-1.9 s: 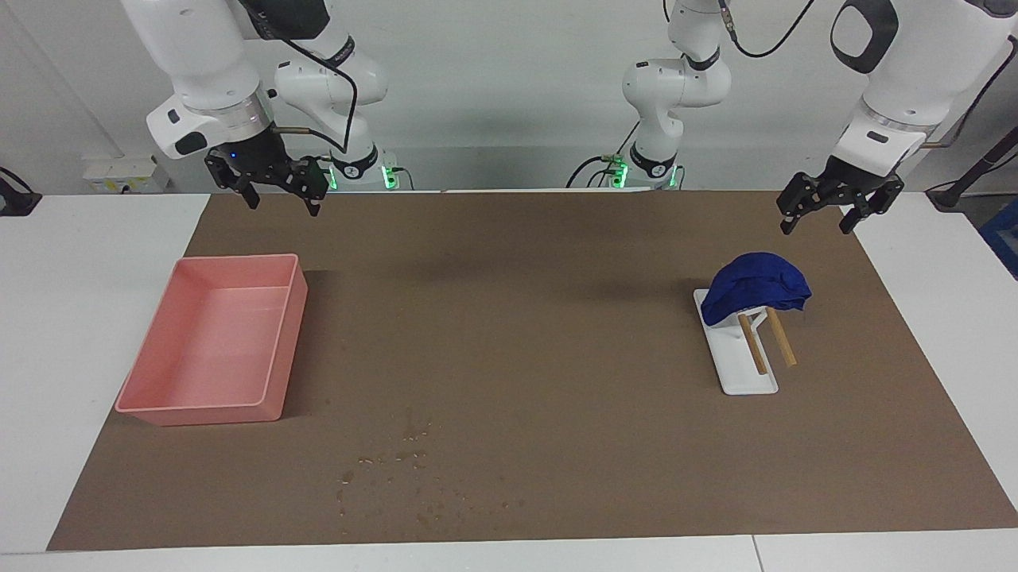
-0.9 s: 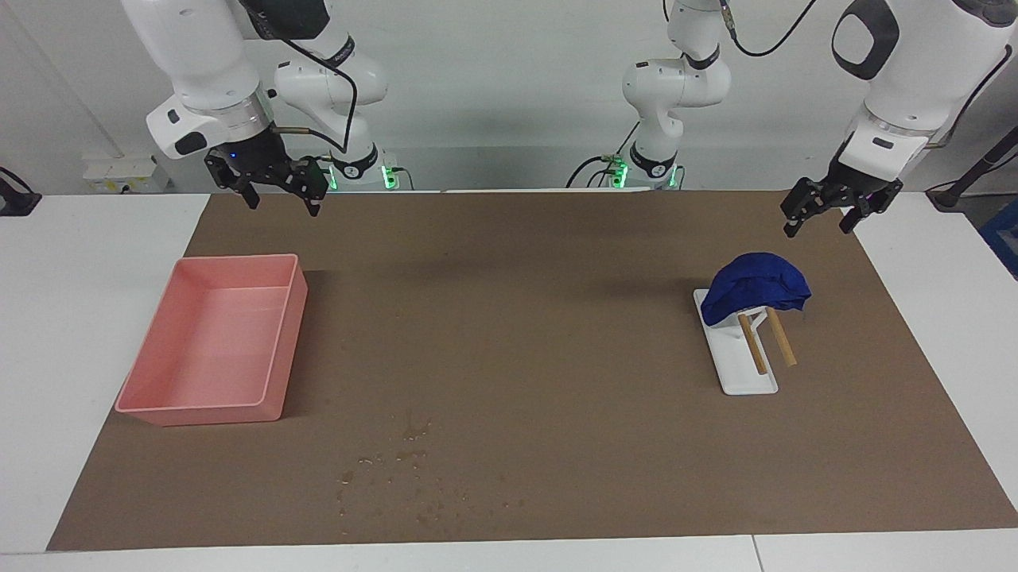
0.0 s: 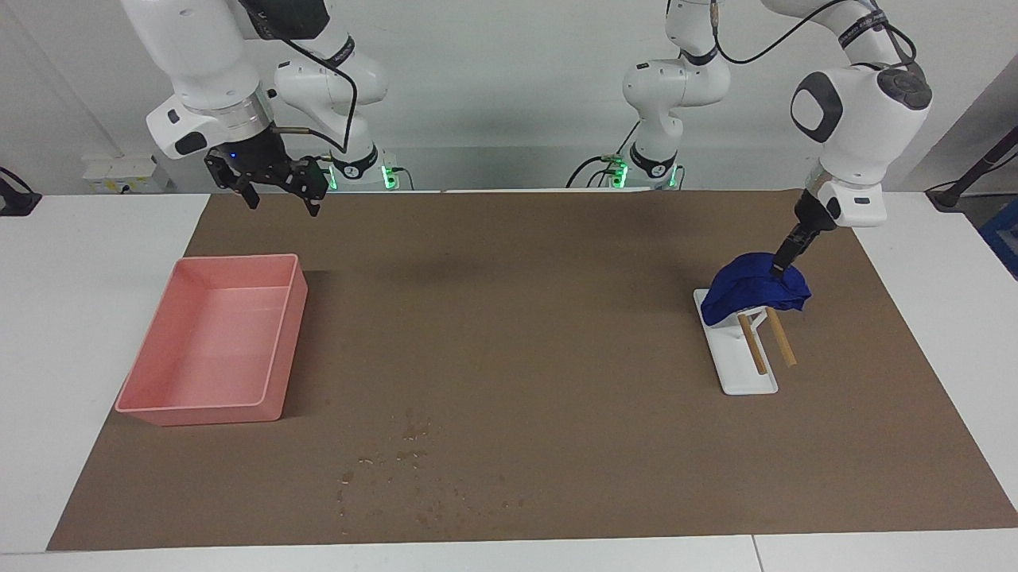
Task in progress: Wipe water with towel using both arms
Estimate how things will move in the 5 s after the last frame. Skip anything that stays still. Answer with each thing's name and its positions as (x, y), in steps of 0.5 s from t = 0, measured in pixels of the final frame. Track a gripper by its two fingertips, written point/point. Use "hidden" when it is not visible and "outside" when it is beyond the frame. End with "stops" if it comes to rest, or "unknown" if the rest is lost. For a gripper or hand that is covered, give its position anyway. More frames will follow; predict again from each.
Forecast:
blue towel: (756, 286) (755, 288) (756, 285) (746, 267) (652, 247) (544, 231) (485, 219) (447, 200) (449, 204) (449, 209) (440, 250)
robot's left gripper: (779, 276)/(799, 250) (771, 293)/(780, 266) (776, 286)/(779, 278) (771, 260)/(773, 254) (681, 235)/(680, 229) (560, 218)/(559, 212) (502, 204)/(500, 199) (461, 185)/(459, 180) (463, 188)/(460, 184) (465, 191)/(458, 180) (546, 228)/(524, 198)
robot's right gripper: (257, 204)/(313, 211) (257, 204)/(313, 211) (257, 204)/(313, 211) (257, 204)/(313, 211) (251, 204)/(307, 212) (308, 199)/(349, 219) (382, 195)/(397, 229) (447, 194)/(451, 231) (454, 213)/(455, 229) (453, 224)/(453, 224) (442, 259)/(442, 259)

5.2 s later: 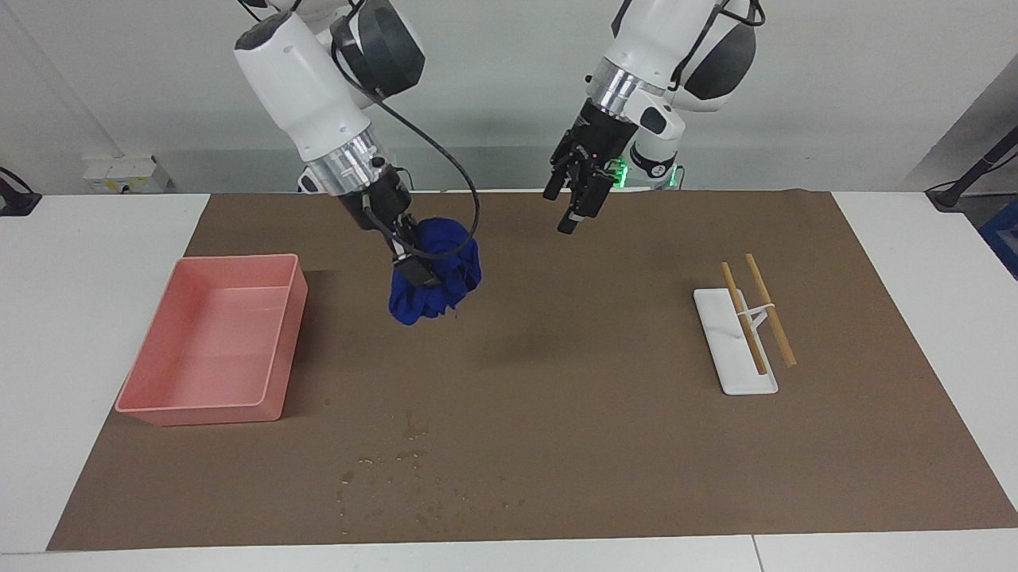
blue towel: (434, 272) (371, 395) (317, 480) (327, 493) (398, 481) (398, 467) (415, 412) (418, 353) (369, 331) (255, 295) (237, 308)
robot's left gripper: (569, 232)/(554, 201) (661, 242)/(662, 209) (735, 240)/(753, 213) (775, 226)/(809, 208) (787, 223)/(826, 210) (782, 235)/(833, 229) (784, 231)/(838, 228) (782, 230)/(836, 227) (779, 224)/(835, 225) stops
robot's right gripper: (434, 294)/(434, 294) (373, 425)/(373, 425) (315, 498)/(315, 498) (323, 515)/(323, 515) (403, 499)/(403, 499) (394, 483)/(394, 483) (414, 423)/(414, 423) (423, 359)/(423, 359) (370, 347)/(370, 347) (254, 304)/(254, 304) (231, 314)/(231, 314)

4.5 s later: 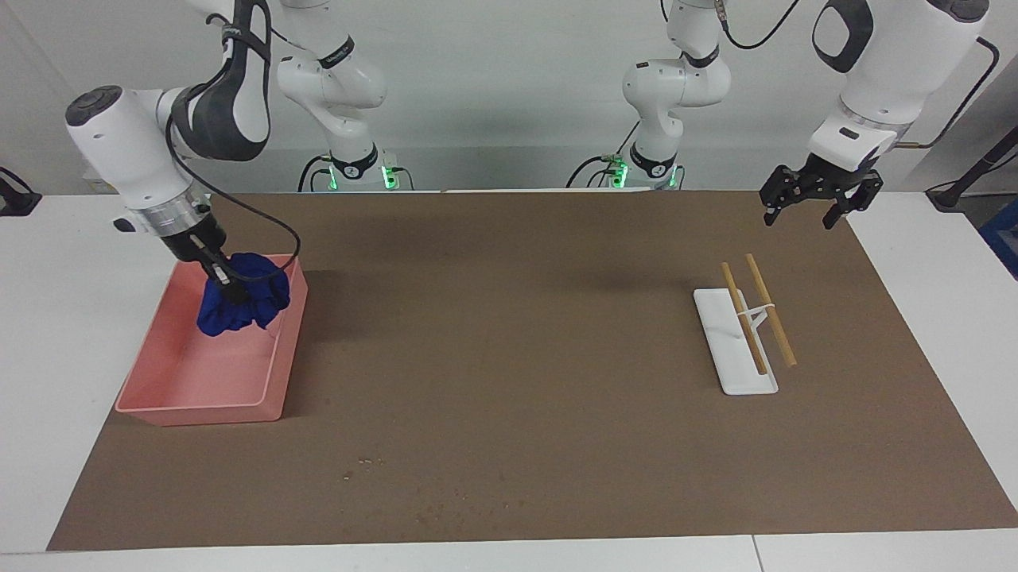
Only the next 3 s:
blue towel: (243, 294) (237, 309) (235, 320) (242, 322) stops
robot's right gripper: (246, 304)/(246, 304) (229, 317)/(229, 317) (222, 320)/(239, 327) (222, 277)/(270, 282) (204, 218)/(264, 223) stops

